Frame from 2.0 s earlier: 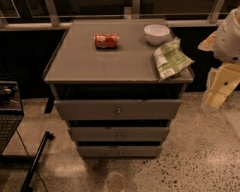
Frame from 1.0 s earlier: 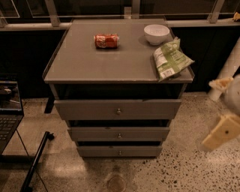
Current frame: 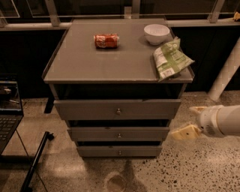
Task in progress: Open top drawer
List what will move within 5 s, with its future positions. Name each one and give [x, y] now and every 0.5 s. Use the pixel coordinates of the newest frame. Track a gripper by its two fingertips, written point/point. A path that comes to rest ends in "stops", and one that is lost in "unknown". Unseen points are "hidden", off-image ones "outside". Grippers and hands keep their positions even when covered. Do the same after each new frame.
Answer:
white gripper with yellow fingers: [171, 135]/[190, 109] [175, 127]/[185, 113] [179, 120]/[181, 116] [177, 114]/[178, 111] [171, 102]/[173, 99] [164, 95]/[166, 92] [159, 90]/[160, 87] [159, 90]/[161, 87] [159, 92]/[160, 90] [159, 96]/[161, 93] [161, 97]/[163, 95]

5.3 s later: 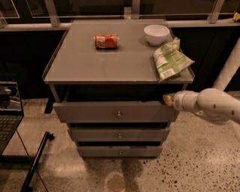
white gripper with yellow fingers: [162, 98]/[164, 96] [168, 100]/[169, 98] [183, 107]/[184, 104] [177, 103]/[178, 100] [170, 100]/[172, 97] [166, 98]/[168, 95] [163, 98]/[164, 95] [160, 99]/[161, 96] [159, 99]/[160, 96] [160, 100]/[161, 97] [161, 102]/[162, 99]

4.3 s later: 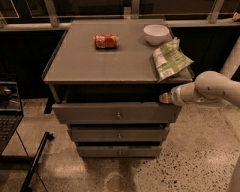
gray drawer with metal knob: [118, 105] [118, 106] [118, 108] [118, 108] [118, 108] [118, 109] [118, 110] [118, 112] [118, 114] [118, 117] [118, 119]
white gripper with yellow fingers: [159, 99]/[160, 96] [161, 101]/[162, 98] [163, 104]/[163, 100] [164, 105]/[164, 102] [163, 105]/[164, 102] [161, 106]/[161, 103] [159, 108]/[159, 105] [158, 110]/[158, 107] [158, 114]/[158, 111] [159, 118]/[158, 115] [160, 121]/[159, 118]

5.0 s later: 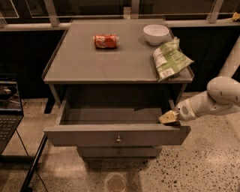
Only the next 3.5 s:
white gripper with yellow fingers: [160, 121]/[159, 118] [161, 123]/[160, 120] [164, 120]/[164, 117] [169, 112]/[169, 108] [176, 100]/[176, 96] [176, 100]/[176, 96] [172, 103]/[185, 93] [167, 106]/[195, 89]

